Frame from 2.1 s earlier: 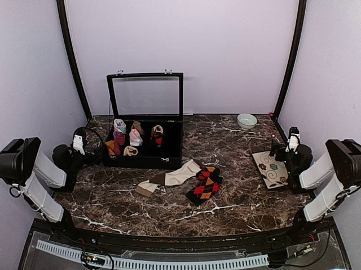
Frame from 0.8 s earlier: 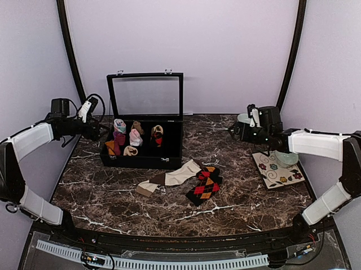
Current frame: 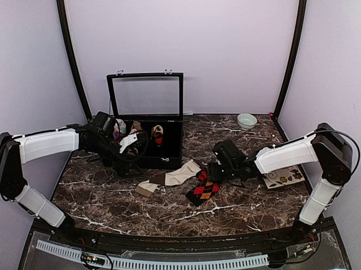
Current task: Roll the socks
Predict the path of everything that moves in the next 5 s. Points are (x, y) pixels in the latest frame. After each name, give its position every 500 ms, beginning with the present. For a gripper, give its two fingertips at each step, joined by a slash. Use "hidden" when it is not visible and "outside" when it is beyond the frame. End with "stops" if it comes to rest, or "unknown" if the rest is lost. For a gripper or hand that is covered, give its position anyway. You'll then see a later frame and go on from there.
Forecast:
black red orange argyle sock: (205, 185) (205, 185) (205, 185) (202, 172) (202, 174) (202, 174) (202, 174) (200, 176) (198, 179) stops
robot's left gripper: (138, 156)/(142, 174) (134, 158)/(139, 176) (132, 161)/(136, 179) (131, 162)/(135, 181) (126, 165)/(131, 183) (124, 164)/(129, 181) (121, 163)/(126, 181) (119, 165)/(124, 183) (119, 165)/(124, 183) (117, 162)/(124, 180) (114, 157)/(123, 174)
robot's right gripper: (207, 172)/(221, 171) (209, 169)/(220, 168) (215, 170)/(216, 170) (212, 147)/(213, 147) (205, 143)/(216, 143) (203, 168)/(217, 164) (195, 187)/(204, 184) (183, 194)/(190, 192) (181, 197)/(197, 190) (188, 201)/(203, 190) (190, 201)/(204, 191)

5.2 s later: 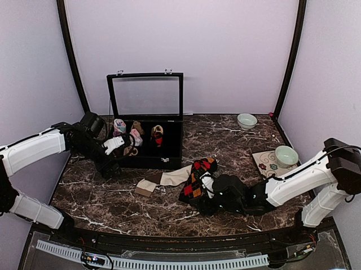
black red orange argyle sock: (197, 180) (197, 180) (197, 180) (197, 180) (196, 184) (196, 187) (197, 187) (199, 186) (200, 186) (200, 186) (200, 190)
robot's left gripper: (113, 157)/(122, 174) (123, 157)/(130, 173) (129, 159)/(135, 175) (128, 160)/(133, 176) (134, 167)/(136, 184) (148, 186)/(144, 206) (171, 193)/(164, 211) (183, 195)/(176, 210) (184, 201)/(181, 208) (183, 205)/(182, 206) (181, 210)/(181, 210)
robot's right gripper: (190, 201)/(203, 191) (190, 204)/(200, 192) (188, 209)/(195, 198) (187, 205)/(192, 197) (188, 204)/(189, 203) (189, 209)/(189, 209) (189, 208)/(189, 208) (191, 210)/(191, 210) (192, 210)/(192, 210) (191, 211)/(193, 211) (205, 213)/(208, 212)

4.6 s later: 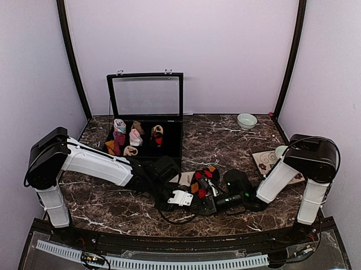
robot's left gripper: (182, 206)/(182, 207) (181, 211)/(181, 212) (184, 211)/(183, 212) (183, 211)/(183, 212) (183, 212)/(183, 212) (183, 211)/(182, 215) (174, 194)/(172, 205) (180, 202)/(175, 213) (187, 207)/(182, 217) stops
robot's right gripper: (192, 211)/(193, 211) (206, 217)/(209, 214) (205, 218)/(210, 212) (190, 218)/(194, 211) (193, 215)/(196, 211) (196, 214)/(196, 214) (197, 215)/(198, 215) (200, 211)/(201, 211) (198, 212)/(198, 212) stops

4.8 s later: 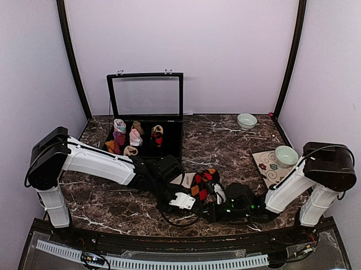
robot's left gripper: (188, 206)/(183, 215) (188, 204)/(183, 213) (188, 206)/(186, 210) (188, 207)/(187, 210) (188, 208)/(186, 211) (187, 211)/(185, 213) (186, 211)/(185, 214) (186, 211)/(184, 214) (184, 206)/(178, 215) (174, 194)/(168, 206) (173, 206)/(167, 217)
robot's right gripper: (197, 213)/(197, 213) (197, 214)/(197, 214) (200, 214)/(203, 212) (204, 224)/(208, 219) (193, 230)/(196, 223) (192, 217)/(194, 209) (188, 216)/(191, 209) (191, 215)/(192, 214) stops

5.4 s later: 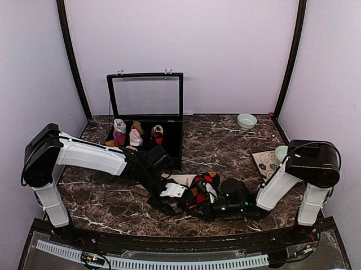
black red orange argyle sock: (201, 191) (201, 191) (201, 191) (198, 193) (194, 195) (191, 195) (190, 194) (190, 194) (190, 193) (189, 190) (189, 189)
cream and brown sock: (166, 182) (166, 182) (166, 182) (165, 183) (163, 183) (160, 183) (159, 183) stops
robot's left gripper: (181, 201)/(175, 214) (183, 204)/(179, 212) (183, 206)/(183, 207) (178, 208)/(178, 209) (175, 210)/(175, 211) (174, 211)/(173, 212) stops
robot's right gripper: (191, 214)/(191, 214) (190, 213)/(191, 213) (190, 214)/(192, 213) (207, 206)/(213, 204) (209, 188)/(212, 187) (204, 174)/(207, 174) (207, 169)/(213, 169) (216, 190)/(220, 190) (197, 169)/(201, 169) (196, 162)/(200, 162) (211, 198)/(215, 195)

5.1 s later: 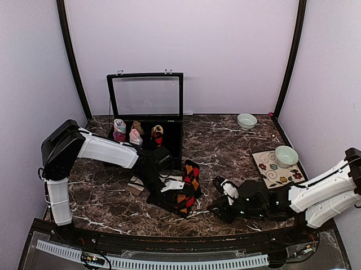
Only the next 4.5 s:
black red orange argyle sock: (189, 189) (189, 188) (189, 187) (189, 187) (189, 186) (190, 184) stops
robot's left gripper: (172, 210)/(172, 211) (175, 210)/(175, 211) (175, 210)/(175, 211) (174, 212)/(174, 213) (173, 209)/(171, 213) (154, 199)/(150, 208) (172, 202)/(167, 212) (179, 206)/(174, 214) (182, 207)/(178, 214) (186, 204)/(182, 211)
robot's right gripper: (208, 207)/(213, 202) (191, 221)/(197, 213) (180, 223)/(184, 214) (178, 220)/(182, 212) (182, 217)/(182, 217) (189, 212)/(189, 212) stops

